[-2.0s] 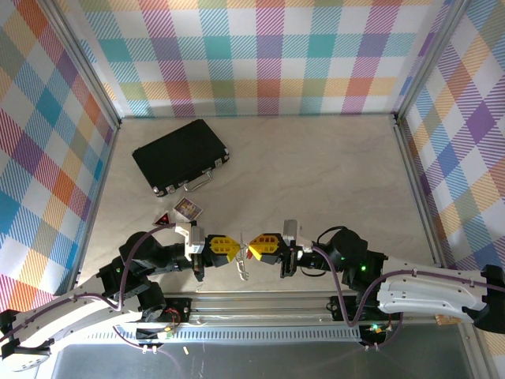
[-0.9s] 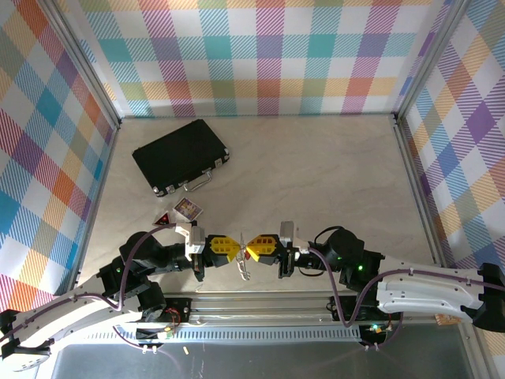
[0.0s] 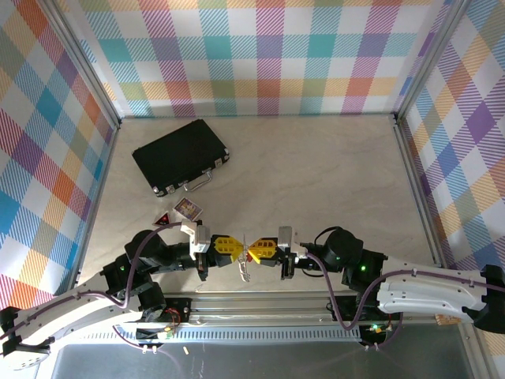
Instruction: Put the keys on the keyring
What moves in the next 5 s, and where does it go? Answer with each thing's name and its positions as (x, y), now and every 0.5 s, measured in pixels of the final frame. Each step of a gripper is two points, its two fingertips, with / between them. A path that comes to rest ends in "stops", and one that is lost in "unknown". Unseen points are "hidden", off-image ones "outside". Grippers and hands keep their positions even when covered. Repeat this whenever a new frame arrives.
red-headed key: (249, 256) (251, 256) (250, 255) (249, 255) (248, 257) (249, 262) (248, 263) (248, 262) (247, 262) (245, 262) (241, 264)
robot's right gripper: (250, 251)/(250, 250) (251, 255)/(252, 247) (252, 251)/(252, 251) (251, 253)/(251, 251) (260, 254)/(261, 245) (252, 255)/(254, 239) (249, 254)/(250, 244) (248, 254)/(249, 246) (249, 256)/(250, 248) (246, 259)/(247, 251) (243, 256)/(243, 253)

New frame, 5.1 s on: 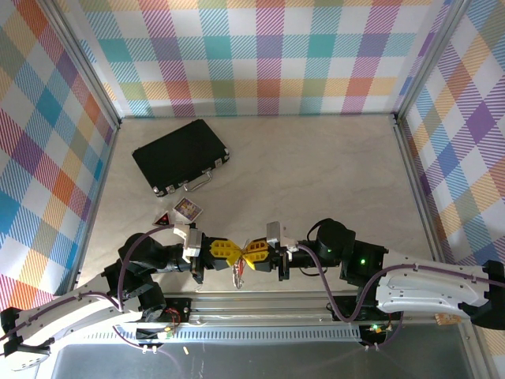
red-headed key: (241, 265) (247, 264) (246, 260) (249, 260) (253, 262) (253, 262) (253, 263) (253, 263) (252, 264) (250, 263) (247, 263)
robot's right gripper: (243, 256)/(243, 253) (244, 256)/(245, 252) (244, 252)/(244, 252) (247, 251)/(247, 250) (251, 255)/(251, 255) (251, 255)/(251, 255) (251, 256)/(251, 255) (250, 255)/(250, 254) (251, 257)/(251, 250) (252, 256)/(253, 247) (250, 255)/(250, 253)

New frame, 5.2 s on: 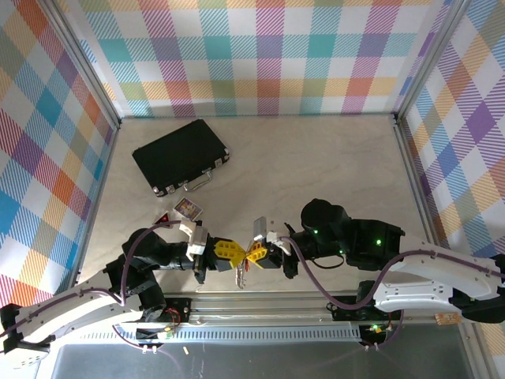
metal keyring plate with rings: (241, 266) (245, 265) (248, 264) (251, 264) (252, 266) (250, 264) (247, 262) (246, 260) (246, 257) (248, 258) (251, 260)
robot's right gripper: (249, 255)/(249, 255) (254, 251)/(254, 251) (257, 254)/(257, 253) (257, 256)/(257, 256) (253, 260)/(254, 250) (252, 255)/(253, 248) (251, 251)/(251, 250) (248, 249)/(248, 249) (249, 250)/(249, 250) (249, 251)/(249, 244) (248, 251)/(248, 241)

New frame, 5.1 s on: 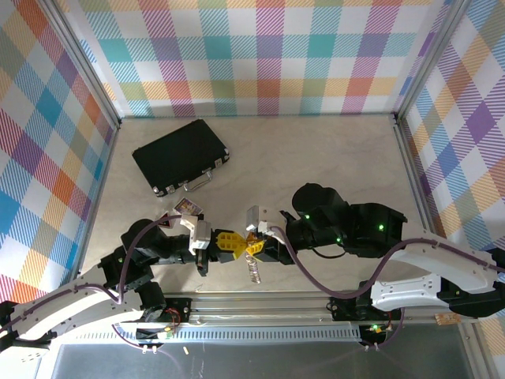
robot's right gripper: (248, 250)/(248, 242) (252, 247)/(252, 246) (257, 245)/(257, 244) (252, 247)/(252, 247) (252, 248)/(252, 247) (251, 251)/(251, 243) (252, 252)/(252, 237) (254, 250)/(254, 245) stops

